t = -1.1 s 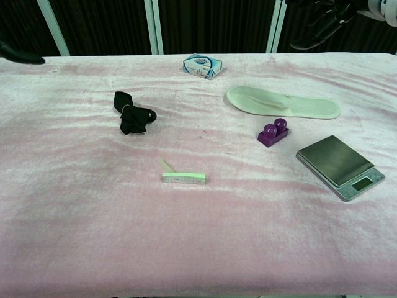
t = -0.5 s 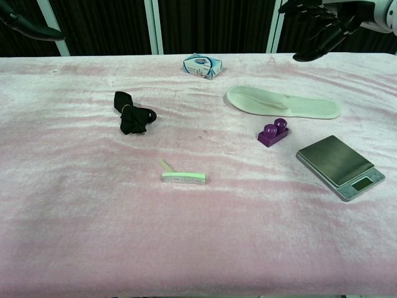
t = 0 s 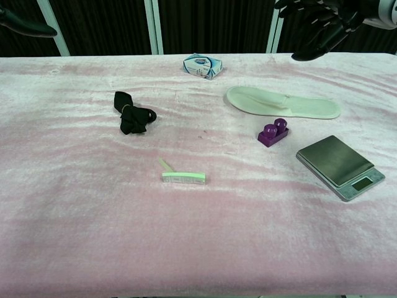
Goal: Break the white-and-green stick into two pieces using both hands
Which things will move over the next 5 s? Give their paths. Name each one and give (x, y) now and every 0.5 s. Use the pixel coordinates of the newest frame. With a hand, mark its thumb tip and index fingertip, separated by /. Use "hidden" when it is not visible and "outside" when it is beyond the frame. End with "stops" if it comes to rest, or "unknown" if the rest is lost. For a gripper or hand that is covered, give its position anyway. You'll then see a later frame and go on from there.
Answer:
white-and-green stick: (184, 178) (184, 178) (184, 178) (184, 178) (184, 178) (183, 178) (182, 180) (201, 136) (219, 97) (205, 92) (201, 99)
pale green strip: (167, 166) (167, 166) (167, 166) (167, 166) (167, 166) (167, 166) (169, 166) (182, 125) (194, 88) (177, 82) (173, 89)
left robot hand: (56, 33)/(59, 0) (53, 45)/(61, 0) (43, 55)/(63, 0) (36, 73)/(67, 2) (37, 89)/(76, 12) (35, 90)/(73, 14) (35, 89)/(73, 13) (62, 93)/(104, 23) (107, 93)/(151, 42) (137, 87)/(167, 57) (148, 91)/(161, 79)
right robot hand: (292, 57)/(275, 7) (265, 114)/(243, 82) (227, 162)/(208, 136) (197, 182)/(187, 159) (190, 183)/(186, 164) (194, 182)/(194, 172) (192, 183)/(195, 176) (212, 138)/(214, 131) (231, 97)/(231, 89) (218, 91)/(217, 83) (213, 97)/(213, 89)

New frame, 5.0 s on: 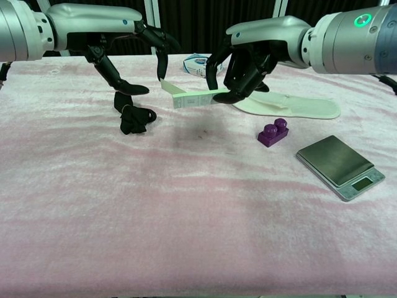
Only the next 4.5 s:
white-and-green stick: (201, 99) (197, 100) (197, 101) (206, 105) (223, 116) (215, 141) (213, 160) (215, 174) stops
pale green strip: (173, 89) (167, 91) (166, 91) (158, 95) (135, 104) (134, 130) (138, 158) (133, 171) (128, 174) (128, 174)
left robot hand: (148, 91)/(161, 79) (152, 91)/(158, 85) (155, 89)/(158, 85) (146, 91)/(149, 87) (123, 101)/(127, 97) (122, 127)/(125, 124) (126, 153)/(128, 150) (124, 157)/(130, 158) (115, 142)/(147, 102) (71, 68)/(104, 16)
right robot hand: (213, 97)/(213, 89) (210, 99)/(210, 92) (210, 100)/(210, 93) (219, 106)/(219, 98) (235, 116)/(235, 109) (227, 141)/(227, 134) (224, 160)/(225, 154) (225, 174)/(226, 169) (242, 172)/(226, 146) (347, 78)/(359, 67)

